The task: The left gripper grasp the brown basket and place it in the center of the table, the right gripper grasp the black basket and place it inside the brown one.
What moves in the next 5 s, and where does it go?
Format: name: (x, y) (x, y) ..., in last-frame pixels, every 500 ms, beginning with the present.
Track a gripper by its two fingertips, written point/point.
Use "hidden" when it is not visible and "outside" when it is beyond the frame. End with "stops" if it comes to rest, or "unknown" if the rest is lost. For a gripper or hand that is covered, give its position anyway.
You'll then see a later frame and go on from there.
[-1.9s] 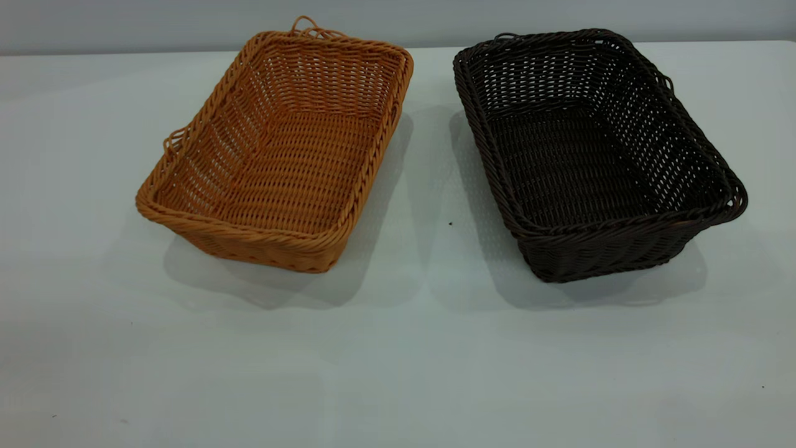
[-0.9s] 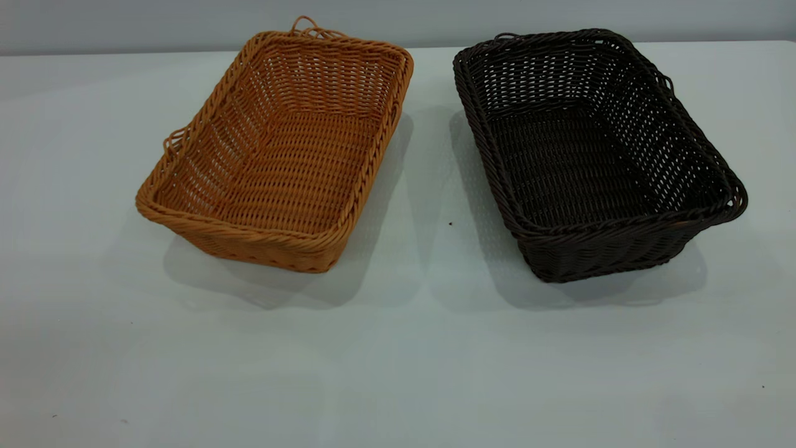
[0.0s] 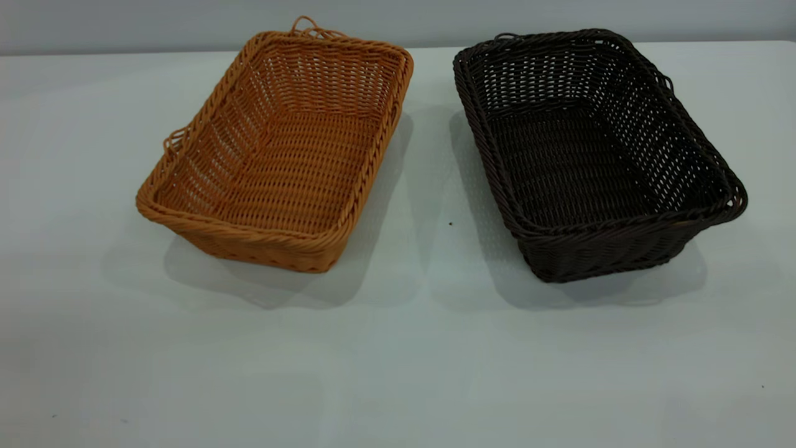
black wicker basket: (592, 154) (592, 154) (592, 154) (592, 154) (592, 154) (592, 154) (592, 154) (592, 154) (592, 138) (592, 99) (592, 59)
robot's left gripper: outside outside outside outside outside outside outside/(4, 70) (89, 83)/(136, 82) (203, 151)/(241, 153) (220, 165)/(228, 165) (222, 166)/(227, 167)
robot's right gripper: outside outside (663, 213)/(726, 249) (515, 197)/(568, 251) (532, 234)/(568, 291) (545, 210)/(578, 264) (603, 228)/(633, 276) (606, 240)/(634, 287) (613, 246)/(638, 286) (623, 267)/(628, 276) (650, 161)/(655, 168)

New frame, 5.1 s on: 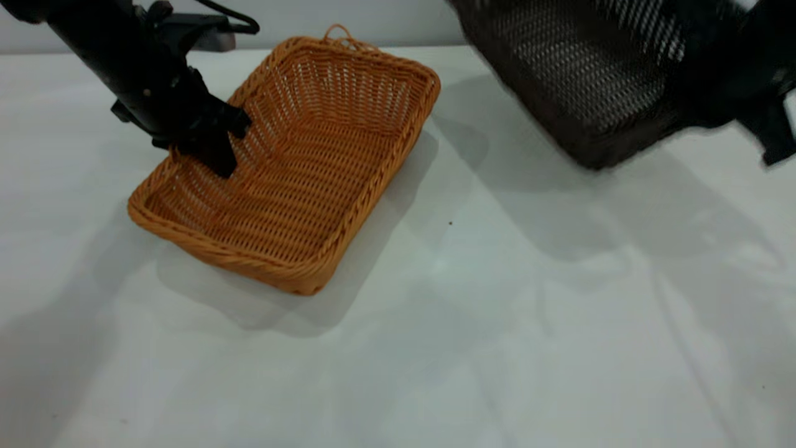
brown wicker basket: (289, 165) (329, 209) (351, 234) (364, 215) (369, 206) (369, 205) (369, 205) (371, 206) (376, 210) stops
black wicker basket: (592, 52) (547, 11) (565, 3) (613, 3) (641, 3) (647, 3) (408, 69) (361, 148) (378, 173) stops
robot's left gripper: (222, 167)/(227, 168) (278, 165)/(279, 170) (350, 172)/(349, 178) (354, 150)/(353, 164) (359, 82)/(359, 118) outside outside outside outside outside outside
robot's right gripper: (659, 126)/(664, 133) (611, 6)/(616, 13) outside outside outside outside (515, 95)/(522, 99) (508, 166)/(515, 168) (496, 169)/(527, 180) (523, 124)/(574, 130) outside

